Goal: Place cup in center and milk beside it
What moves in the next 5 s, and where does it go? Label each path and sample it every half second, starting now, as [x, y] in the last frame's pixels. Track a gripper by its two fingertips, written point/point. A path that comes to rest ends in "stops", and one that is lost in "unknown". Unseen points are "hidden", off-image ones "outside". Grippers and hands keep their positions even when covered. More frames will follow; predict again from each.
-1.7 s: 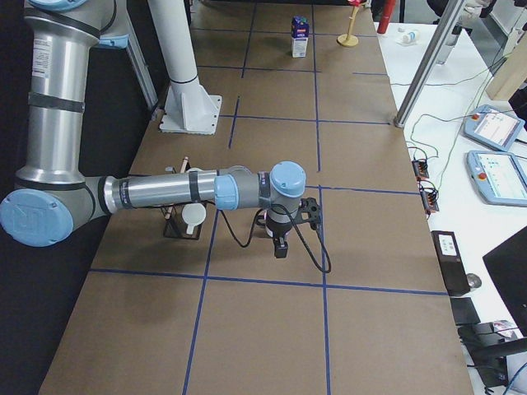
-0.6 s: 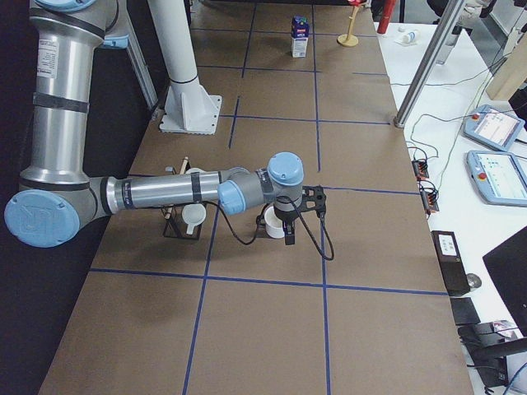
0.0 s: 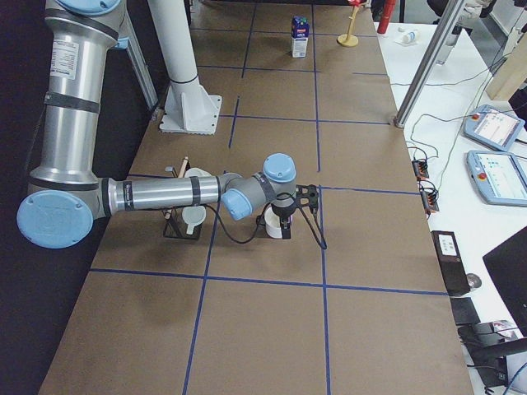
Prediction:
white mug with black handle: [277, 223] [277, 223] [277, 223] [285, 208] [301, 178] [312, 148] [307, 121] [304, 118] stops
robot's left gripper: outside/[285, 3] outside/[285, 3] outside/[285, 3] outside/[285, 3] outside/[285, 3] outside/[285, 2] outside/[286, 2] outside/[286, 2] outside/[286, 2] outside/[286, 2] outside/[296, 1]
robot's right gripper: [286, 212]/[288, 235] [282, 219]/[283, 241] [279, 227]/[280, 241] [280, 229]/[280, 230] [302, 197]/[303, 198] [313, 147]/[313, 147] [304, 125]/[304, 125] [303, 126]/[303, 126] [303, 122]/[302, 126] [312, 106]/[310, 120] [330, 118]/[332, 134]

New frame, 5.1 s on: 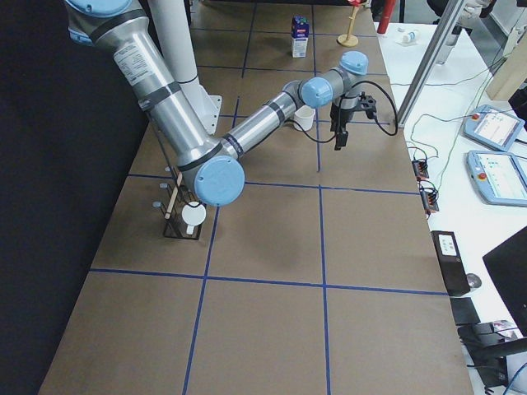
blue and white milk carton: [300, 37] [300, 37] [300, 37] [300, 37] [300, 37] [300, 37] [300, 37] [303, 46] [307, 55] [310, 66] [304, 86]
robot's left gripper: outside/[297, 1] outside outside outside/[310, 4] [305, 12]/[305, 19] [301, 19]/[301, 26] [300, 24]/[300, 31] [303, 28]/[303, 31] [312, 30]/[312, 34] [310, 58]/[310, 62] [303, 75]/[303, 80]
robot's right gripper: [333, 131]/[337, 149] [317, 192]/[325, 214] [280, 243]/[286, 271] [274, 247]/[278, 276] [274, 247]/[277, 276] [274, 247]/[277, 276] [274, 247]/[277, 276] stops

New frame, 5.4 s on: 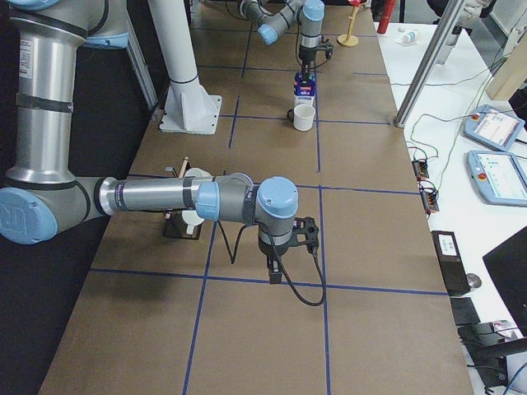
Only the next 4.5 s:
robot's left gripper: [303, 83]/[303, 88] [307, 77]/[306, 87] [315, 54]/[314, 64] [323, 19]/[318, 27] outside/[303, 5] outside/[291, 5] outside/[290, 4] outside/[289, 4] stops

